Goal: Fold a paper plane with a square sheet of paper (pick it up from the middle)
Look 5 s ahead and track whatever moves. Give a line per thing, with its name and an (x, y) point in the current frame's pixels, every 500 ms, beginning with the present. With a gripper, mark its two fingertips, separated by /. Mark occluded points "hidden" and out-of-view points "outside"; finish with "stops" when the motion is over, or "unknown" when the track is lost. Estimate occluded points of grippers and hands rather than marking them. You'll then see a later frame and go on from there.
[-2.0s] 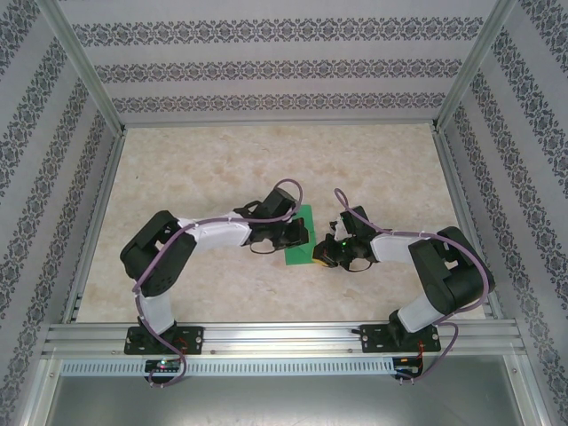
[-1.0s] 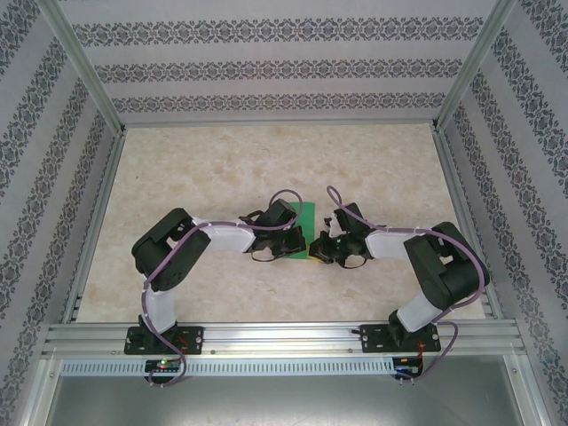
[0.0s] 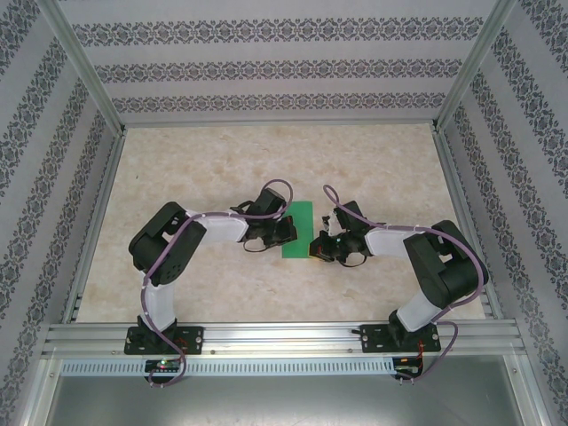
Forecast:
robot's left gripper: (294, 238)/(294, 238) (284, 228)/(284, 228) (277, 221)/(277, 220) (293, 224)/(294, 224) (294, 234)/(294, 233) (293, 236)/(293, 236) (293, 236)/(293, 236) (293, 236)/(293, 236) (293, 235)/(293, 235) (293, 230)/(294, 230) (289, 223)/(289, 223)
robot's right gripper: (310, 255)/(310, 255) (310, 255)/(310, 255) (310, 255)/(312, 256) (313, 237)/(321, 241) (310, 238)/(319, 242) (309, 239)/(317, 243) (306, 238)/(313, 241) (306, 239)/(311, 242) (306, 240)/(309, 241) (305, 237)/(308, 239) (306, 237)/(306, 237)

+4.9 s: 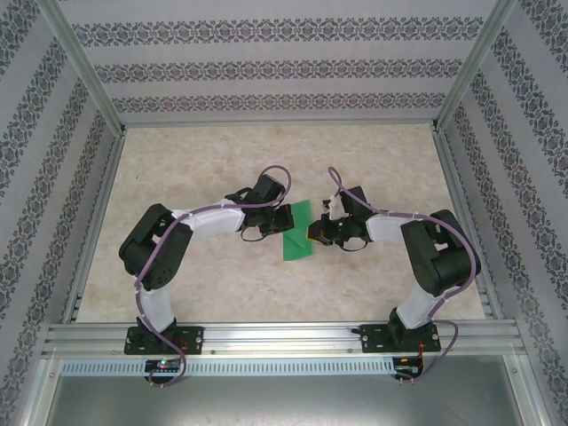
green sheet of paper: (296, 231) (320, 202) (319, 218) (288, 238) (277, 238) stops
robot's left gripper: (291, 227)/(291, 226) (263, 212)/(264, 211) (207, 217)/(209, 216) (181, 226)/(186, 223) (214, 225)/(219, 223) (272, 230)/(272, 230) (269, 233)/(269, 232) (263, 232)/(264, 232) stops
robot's right gripper: (305, 237)/(306, 237) (323, 211)/(323, 211) (328, 231)/(328, 231) (273, 243)/(277, 242) (274, 220)/(283, 222) (294, 231)/(301, 234) (289, 238)/(296, 241) (288, 241)/(295, 244) (287, 244)/(294, 247) (283, 241)/(289, 244) (286, 235)/(291, 238)

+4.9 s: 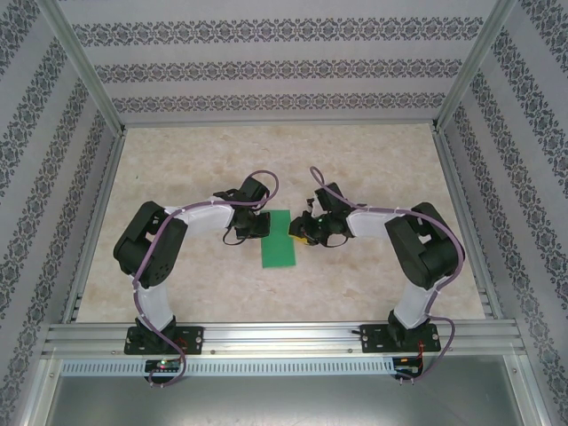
robot's left gripper: (263, 234)/(264, 234) (264, 235)/(264, 235) (264, 235)/(265, 235) (265, 235)/(265, 235) (262, 234)/(265, 234) (274, 251)/(288, 259) (282, 257)/(293, 265) (282, 257)/(283, 257) (280, 257)/(293, 268) (278, 255)/(286, 262) (283, 256)/(283, 257)
robot's right gripper: (288, 235)/(293, 239) (290, 234)/(296, 237) (291, 244)/(297, 247) (286, 238)/(290, 241) (286, 233)/(287, 233) stops

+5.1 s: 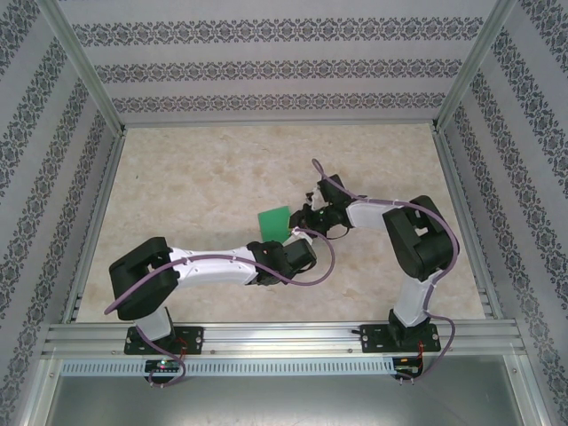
robot's left gripper: (283, 256)/(284, 257) (282, 260)/(283, 260) (277, 261)/(277, 261) (271, 259)/(271, 259) stops
robot's right gripper: (288, 229)/(292, 232) (287, 207)/(289, 208) (276, 228)/(278, 228) stops

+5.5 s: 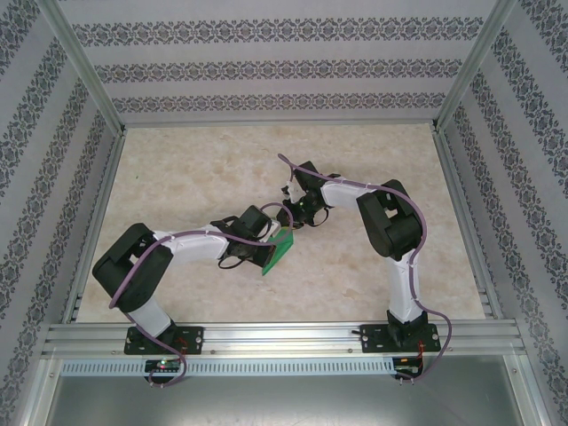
robot's right gripper: (279, 227)/(280, 228) (279, 228)/(280, 228) (279, 228)/(280, 228) (283, 223)/(286, 224) (287, 235)/(287, 235) (280, 244)/(280, 244) (281, 246)/(281, 246) (289, 239)/(289, 239) (292, 241)/(292, 241) (281, 251)/(281, 251) (280, 253)/(280, 253)

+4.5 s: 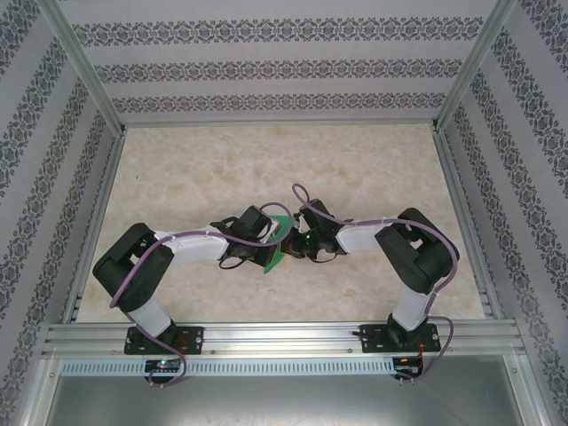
robot's right gripper: (281, 252)/(281, 252) (280, 253)/(280, 253) (275, 258)/(275, 258) (276, 258)/(276, 258) (275, 263)/(275, 263) (274, 263)/(274, 263) (277, 264)/(277, 264) (272, 259)/(272, 259) (280, 268)/(280, 268) (274, 262)/(274, 262) (274, 259)/(274, 259)

